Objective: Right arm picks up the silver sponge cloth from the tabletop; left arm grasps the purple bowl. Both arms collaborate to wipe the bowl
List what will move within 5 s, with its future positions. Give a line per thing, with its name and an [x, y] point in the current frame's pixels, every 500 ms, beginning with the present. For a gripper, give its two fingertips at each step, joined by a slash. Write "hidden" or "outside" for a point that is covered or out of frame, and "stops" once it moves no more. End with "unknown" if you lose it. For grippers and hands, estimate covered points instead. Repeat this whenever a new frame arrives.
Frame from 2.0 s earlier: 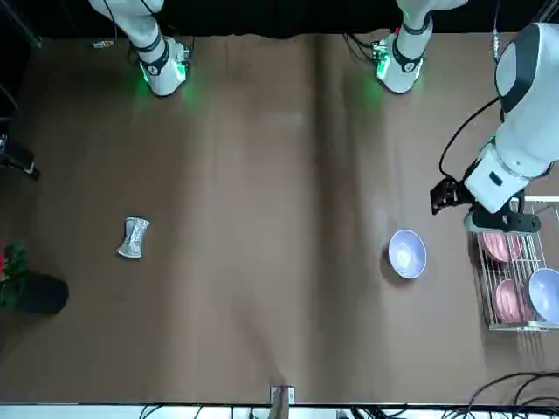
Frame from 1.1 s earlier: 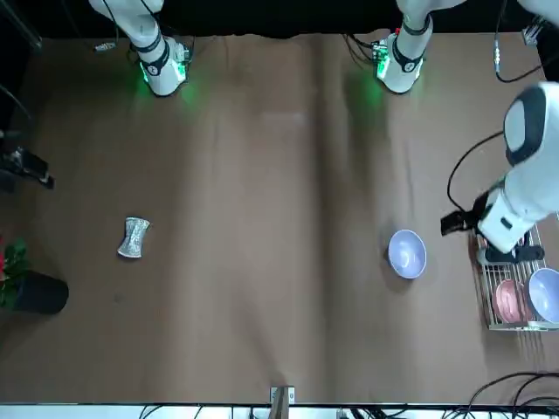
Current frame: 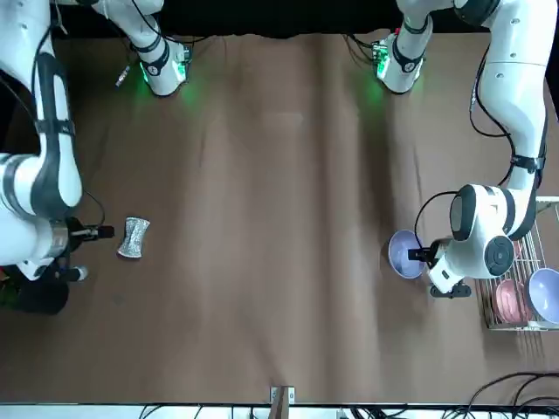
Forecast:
silver sponge cloth: [133, 237] [133, 237] [133, 237] [133, 237] [132, 237] [132, 238] [140, 239] [159, 236] [185, 233] [217, 230] [250, 227]
purple bowl: [407, 254] [407, 254] [406, 254] [404, 254] [401, 256] [378, 253] [334, 239] [289, 224] [268, 220] [269, 224] [270, 228]
left gripper: [114, 237]/[114, 228] [129, 242]/[130, 234] [135, 241]/[136, 232] [136, 241]/[137, 233] [135, 241]/[135, 235] [132, 242]/[133, 237] [140, 242]/[140, 237] [159, 238]/[160, 232] [186, 235]/[187, 229] [221, 231]/[221, 225] [255, 227]/[256, 222]
right gripper: [409, 258]/[409, 251] [410, 258]/[410, 250] [413, 258]/[413, 250] [414, 258]/[414, 251] [413, 258]/[413, 252] [391, 252]/[391, 246] [346, 237]/[346, 231] [295, 219]/[295, 213] [272, 214]/[272, 208] [273, 218]/[273, 212] [273, 222]/[273, 217]

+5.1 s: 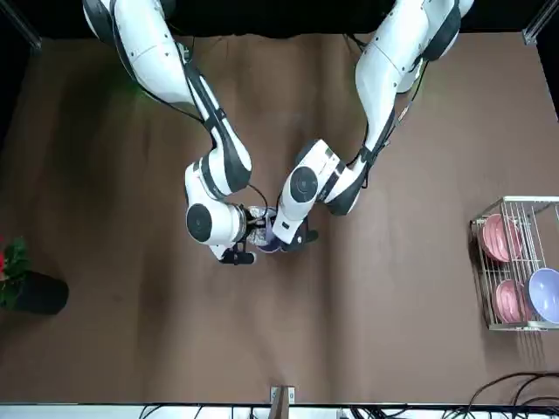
silver sponge cloth: [259, 226] [262, 227] [266, 228] [267, 229] [267, 230] [268, 230] [269, 229] [270, 228] [269, 232] [267, 237] [266, 242]
left gripper: [265, 226]/[265, 221] [268, 227]/[268, 221] [271, 227]/[271, 222] [272, 228]/[272, 222] [273, 228]/[273, 223] [273, 229]/[273, 223] [274, 228]/[274, 223] [274, 227]/[274, 222] [273, 231]/[273, 226] [271, 237]/[271, 231] [270, 242]/[270, 237]

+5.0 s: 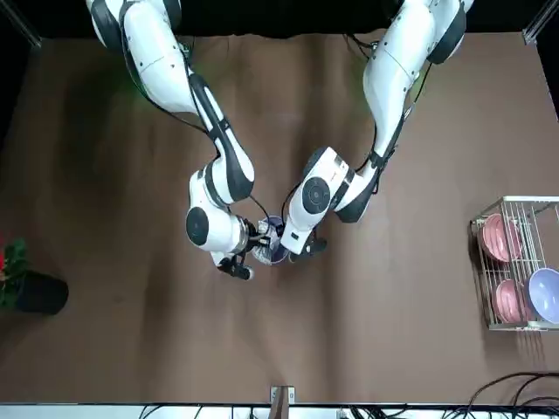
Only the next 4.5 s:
silver sponge cloth: [266, 242] [242, 239] [184, 243] [141, 234] [130, 225] stops
purple bowl: [272, 239] [272, 239] [287, 240] [340, 243] [386, 243] [401, 242] [407, 240] [412, 239] stops
left gripper: [270, 242]/[270, 237] [243, 242]/[243, 236] [183, 247]/[184, 241] [140, 238]/[141, 232] [129, 230]/[129, 223] [106, 227]/[107, 220] [77, 226]/[79, 218] [47, 222]/[50, 214] [40, 198]/[42, 189] [44, 193]/[46, 184]
right gripper: [277, 232]/[277, 227] [277, 232]/[277, 226] [292, 235]/[292, 229] [349, 242]/[349, 236] [397, 244]/[397, 237] [418, 247]/[418, 238] [431, 251]/[431, 238] [444, 254]/[444, 238] [447, 244]/[446, 226] [438, 220]/[436, 202]

